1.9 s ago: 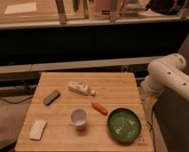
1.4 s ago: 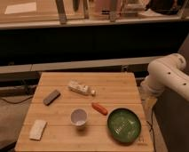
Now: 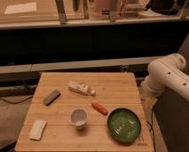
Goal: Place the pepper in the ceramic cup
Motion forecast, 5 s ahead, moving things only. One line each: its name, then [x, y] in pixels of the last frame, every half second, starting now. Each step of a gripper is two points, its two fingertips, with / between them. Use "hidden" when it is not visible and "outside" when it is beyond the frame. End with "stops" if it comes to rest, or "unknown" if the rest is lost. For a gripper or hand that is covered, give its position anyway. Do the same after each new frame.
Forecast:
robot's right gripper: [145, 109]/[140, 88] [145, 109]/[140, 88] [145, 109]/[140, 88] [145, 109]/[140, 88] [145, 109]/[139, 88] [134, 106]/[127, 86] [130, 106]/[122, 86] [122, 106]/[114, 88] [116, 108]/[107, 90] [112, 110]/[103, 94] [110, 113]/[101, 97]

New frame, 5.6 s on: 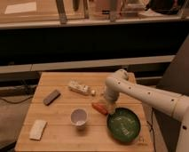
red pepper: [100, 109] [100, 109] [100, 109] [98, 107] [95, 107] stops
green bowl: [124, 125] [124, 125] [123, 125] [119, 122] [115, 119] stops
robot's right gripper: [109, 115]/[100, 99] [109, 115]/[99, 100] [109, 116]/[99, 101] [105, 113]/[101, 106] [104, 108]/[103, 107] [105, 111]/[102, 105] [109, 115]/[99, 100] [110, 116]/[100, 100] [111, 116]/[101, 100] [106, 117]/[97, 100] [102, 119]/[94, 100]

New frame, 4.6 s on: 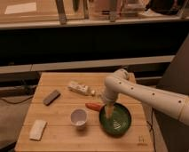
robot's right gripper: [105, 118]/[96, 100] [101, 119]/[94, 100] [101, 117]/[97, 97] [102, 115]/[101, 95] [101, 114]/[102, 94] [99, 113]/[100, 94] [96, 113]/[98, 94] [93, 114]/[95, 96] [91, 117]/[93, 98] [90, 117]/[92, 99] [90, 117]/[92, 99]

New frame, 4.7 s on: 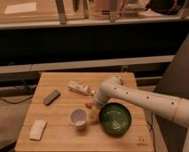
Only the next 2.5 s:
green bowl: [115, 119] [115, 119] [115, 119] [120, 119] [123, 119] [123, 119]
robot's right gripper: [90, 117]/[92, 99] [90, 117]/[92, 100] [94, 117]/[96, 100] [101, 117]/[102, 100] [100, 117]/[102, 100] [96, 117]/[97, 99]

